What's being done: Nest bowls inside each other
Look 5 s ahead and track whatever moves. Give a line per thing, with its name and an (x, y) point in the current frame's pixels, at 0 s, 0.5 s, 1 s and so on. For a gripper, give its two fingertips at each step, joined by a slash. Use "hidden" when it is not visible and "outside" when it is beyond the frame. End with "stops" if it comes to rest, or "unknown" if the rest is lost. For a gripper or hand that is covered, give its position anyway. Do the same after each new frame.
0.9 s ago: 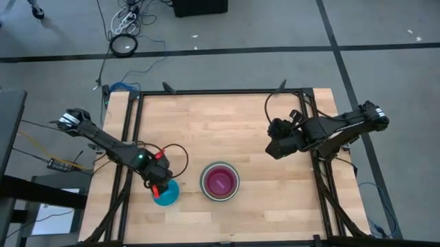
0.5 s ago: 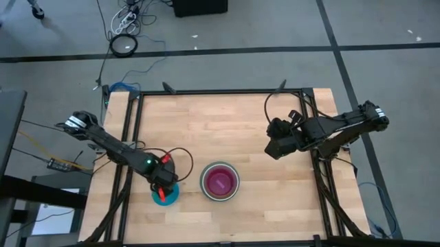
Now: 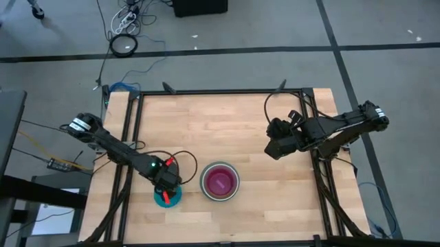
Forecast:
blue bowl: (168, 194) (202, 174) (210, 178) (217, 182) (220, 185) stops
robot's left gripper: (165, 184)/(165, 184) (198, 162)/(198, 162) (210, 165)/(210, 165) (214, 171)/(215, 174) (213, 174)/(214, 177) (213, 172)/(215, 177) (216, 169)/(218, 175) (213, 126)/(215, 136) (183, 85)/(187, 93) (155, 98)/(159, 104) (170, 121)/(172, 127)
robot's right gripper: (271, 133)/(274, 129) (269, 131)/(272, 127) (268, 131)/(271, 126) (268, 131)/(271, 126) (268, 131)/(271, 126) (268, 131)/(271, 126) (268, 129)/(270, 125) (241, 139)/(242, 133) (267, 120)/(265, 113) (314, 124)/(312, 118) (286, 142)/(285, 137)

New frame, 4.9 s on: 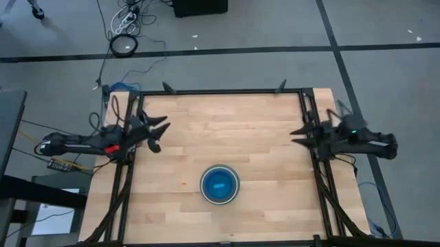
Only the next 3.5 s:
robot's left gripper: (167, 117)/(170, 123) (173, 129)/(175, 135) stops
robot's right gripper: (293, 139)/(291, 134) (274, 145)/(274, 141) stops

